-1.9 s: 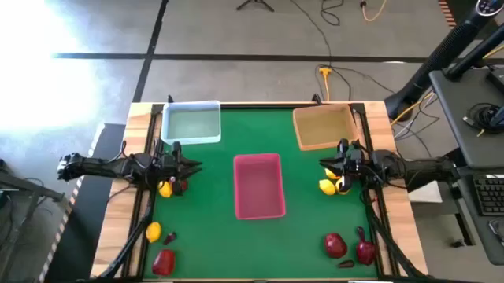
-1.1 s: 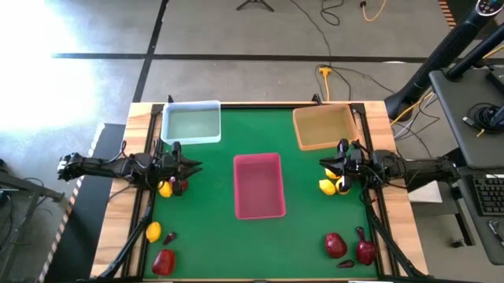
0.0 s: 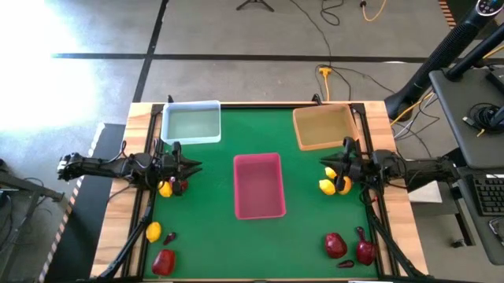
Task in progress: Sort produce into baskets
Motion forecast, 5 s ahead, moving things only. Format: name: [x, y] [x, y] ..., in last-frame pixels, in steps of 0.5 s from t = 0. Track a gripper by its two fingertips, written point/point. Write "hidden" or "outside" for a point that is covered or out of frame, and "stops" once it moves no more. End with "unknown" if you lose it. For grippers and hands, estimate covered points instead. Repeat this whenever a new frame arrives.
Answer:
yellow lemon: [327, 187] [327, 187] [327, 187] [327, 187] [327, 187] [327, 187] hidden [315, 182] [316, 184] [315, 174] [310, 130]
robot's right gripper: [317, 164]/[317, 162] [328, 136]/[329, 135] [307, 146]/[307, 145] [293, 162]/[293, 161] [321, 191]/[329, 183] [320, 194]/[332, 186] [312, 193]/[324, 187] [303, 185]/[322, 186] [307, 183]/[324, 188] [304, 183]/[313, 183] [308, 129]/[317, 128]

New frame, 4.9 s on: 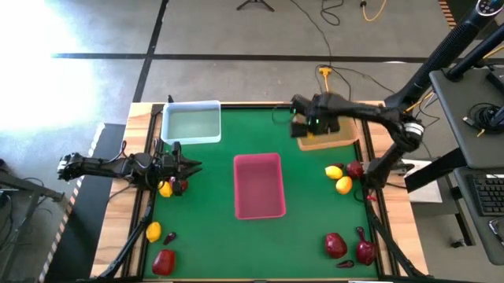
yellow lemon: [310, 131] [308, 123] [306, 119] [307, 116] [307, 116] [307, 116] [307, 116] [307, 116] [306, 116] stops
yellow lemon: [334, 172] [334, 172] [334, 172] [334, 172] [334, 172] [334, 174] [328, 173] [323, 143] [319, 119] stops
robot's right gripper: [305, 135]/[314, 134] [301, 126]/[310, 125] [299, 114]/[313, 112] [304, 113]/[319, 111] [320, 168]/[331, 157] [331, 182]/[340, 170] [323, 182]/[330, 173] [308, 145]/[317, 139] [315, 120]/[325, 117] [308, 114]/[321, 111] [313, 133]/[329, 131]

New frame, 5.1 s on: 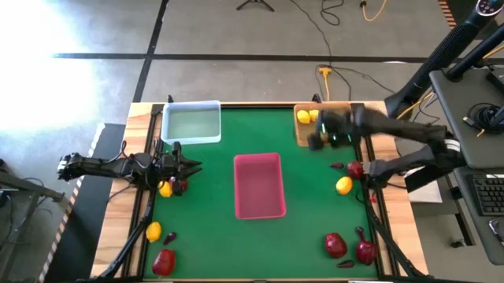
orange-yellow lemon: [343, 186] hidden hidden hidden hidden hidden [330, 113] stops
robot's left gripper: [202, 165]/[203, 168] [202, 165]/[203, 168] [202, 165]/[203, 168] [202, 165]/[203, 168] [202, 165]/[203, 168] [202, 165]/[203, 168] [202, 165]/[203, 168] [201, 161]/[201, 163] [198, 159]/[197, 161] [189, 181]/[189, 184] [169, 181]/[174, 190]
robot's right gripper: [316, 148]/[332, 146] [330, 191]/[347, 195] [336, 185]/[353, 190] [327, 179]/[342, 183] [313, 178]/[325, 180] [322, 122]/[333, 121] [325, 116]/[336, 116] [320, 112]/[332, 111] [310, 100]/[323, 100] [291, 134]/[303, 129] [290, 140]/[302, 133]

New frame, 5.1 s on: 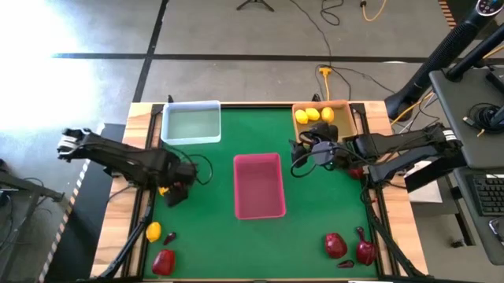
yellow lemon: [165, 189] [165, 189] [165, 192] hidden hidden hidden hidden [233, 241] [235, 231] [243, 230] [251, 229]
robot's left gripper: [166, 183]/[171, 194] [164, 182]/[164, 195] [164, 186]/[161, 198] [165, 208]/[162, 218] [194, 221]/[192, 234] [214, 232]/[211, 249] [232, 237]/[227, 253] [251, 239]/[244, 249] [231, 231]/[227, 245] [224, 222]/[224, 234] [244, 222]/[247, 235]
robot's right gripper: [290, 140]/[302, 133] [290, 143]/[301, 135] [289, 146]/[300, 138] [290, 149]/[300, 140] [292, 161]/[301, 150] [297, 187]/[301, 172] [302, 207]/[307, 192] [296, 244]/[302, 230] [285, 249]/[292, 235] [271, 255]/[275, 239] [267, 250]/[270, 234]

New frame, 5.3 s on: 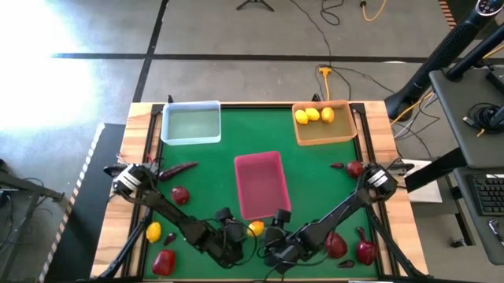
yellow lemon: [255, 229] [251, 228] [242, 234] [250, 240] [251, 239] [269, 196] hidden hidden hidden hidden [338, 119]
robot's left gripper: [243, 225]/[246, 237] [234, 221]/[239, 233] [229, 218]/[233, 231] [241, 225]/[243, 238] [242, 224]/[245, 237] [215, 216]/[217, 229] [211, 215]/[215, 227] [210, 198]/[216, 208] [204, 190]/[211, 198] [200, 191]/[207, 199] [180, 206]/[185, 217]
robot's right gripper: [260, 241]/[264, 226] [251, 239]/[254, 223] [253, 251]/[254, 235] [247, 247]/[253, 233] [246, 244]/[251, 233] [256, 224]/[261, 213] [312, 136]/[321, 132] [336, 117]/[345, 115] [334, 112]/[343, 113] [332, 115]/[342, 116] [321, 101]/[336, 99]

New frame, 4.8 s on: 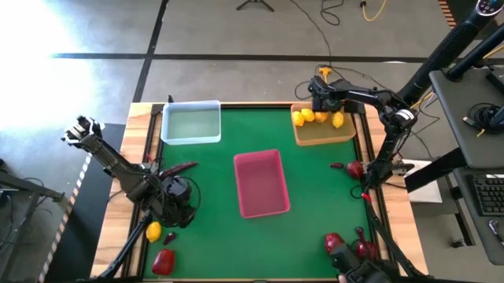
yellow lemon: [154, 231] hidden hidden hidden hidden hidden hidden [166, 215] [229, 217] hidden hidden
red and yellow apple: [164, 263] [164, 263] [164, 263] [163, 263] [163, 264] [162, 264] [159, 263] [154, 252] stops
robot's left gripper: [189, 200]/[195, 210] [157, 217]/[162, 229] [146, 221]/[156, 237] [152, 224]/[155, 243] [152, 223]/[153, 243] [156, 221]/[154, 239] [154, 219]/[153, 234] [169, 206]/[167, 221] [244, 210]/[245, 225] [264, 235]/[265, 250] [261, 215]/[264, 229]
robot's right gripper: [330, 108]/[343, 108] [295, 112]/[309, 106] [278, 147]/[294, 137] [276, 147]/[292, 137] [276, 149]/[291, 139] [275, 152]/[290, 141] [275, 153]/[289, 142] [264, 171]/[275, 157] [275, 231]/[282, 216] [285, 251]/[289, 234] [281, 242]/[285, 226]

